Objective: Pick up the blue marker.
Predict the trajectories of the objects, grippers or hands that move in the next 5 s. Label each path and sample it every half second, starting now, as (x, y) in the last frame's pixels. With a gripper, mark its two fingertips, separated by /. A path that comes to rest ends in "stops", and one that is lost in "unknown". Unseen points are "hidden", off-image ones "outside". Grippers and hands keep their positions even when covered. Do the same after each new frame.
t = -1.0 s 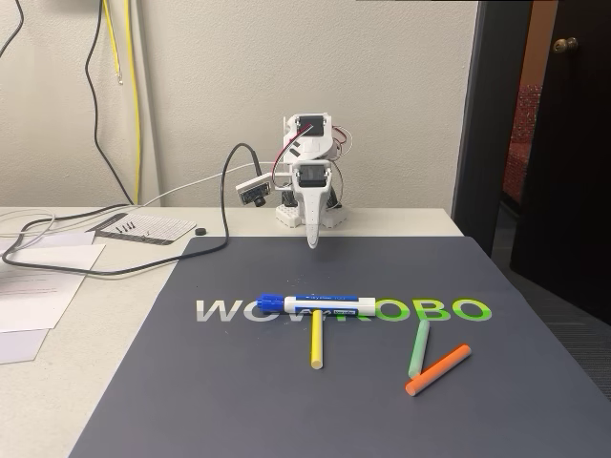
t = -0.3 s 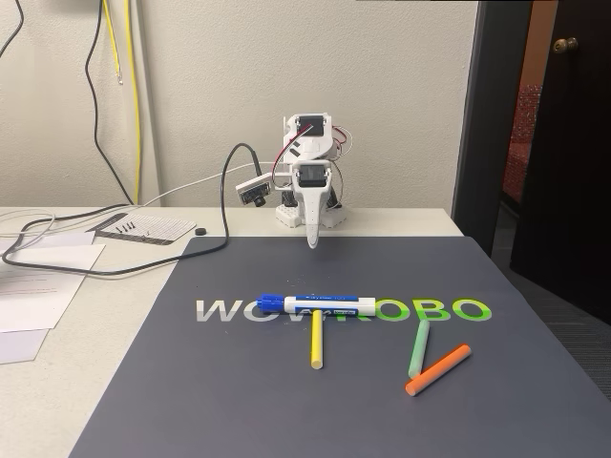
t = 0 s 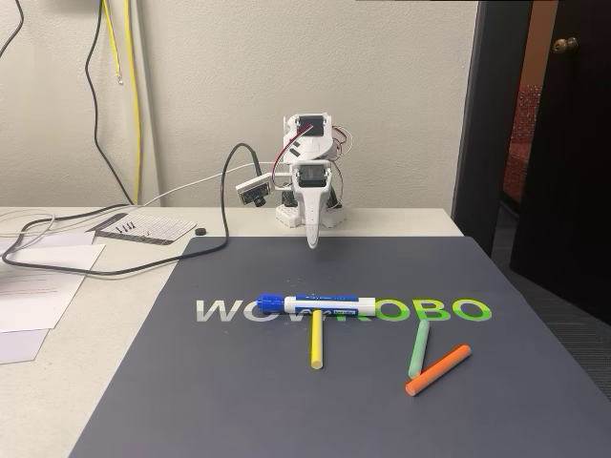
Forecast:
blue and white marker: (316, 305) (316, 305) (316, 305) (316, 305) (316, 305) (316, 305) (316, 305) (316, 305) (316, 305) (316, 302) (323, 283)
yellow chalk stick: (317, 340) (317, 340) (317, 340) (317, 340) (317, 340) (317, 340) (317, 340) (315, 340) (306, 340) (288, 340) (271, 339)
gripper: (312, 248)/(312, 247) (312, 248)/(312, 247) (312, 247)/(312, 247) (312, 247)/(312, 247) (311, 227)/(311, 227) (324, 257)/(324, 257) (323, 283)/(321, 289) (325, 300)/(323, 308) (325, 304)/(322, 320) (324, 303)/(323, 311) (329, 296)/(328, 301)

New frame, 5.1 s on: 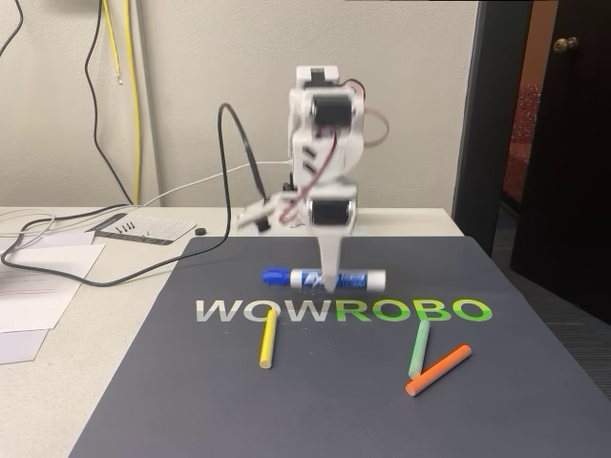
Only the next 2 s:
blue and white marker: (325, 279) (334, 171) (341, 73) (326, 52) (320, 67)
yellow chalk stick: (268, 339) (252, 339) stops
gripper: (333, 285)/(332, 289) (341, 184)/(341, 181) (349, 92)/(348, 84) (334, 70)/(334, 60) (328, 82)/(328, 72)

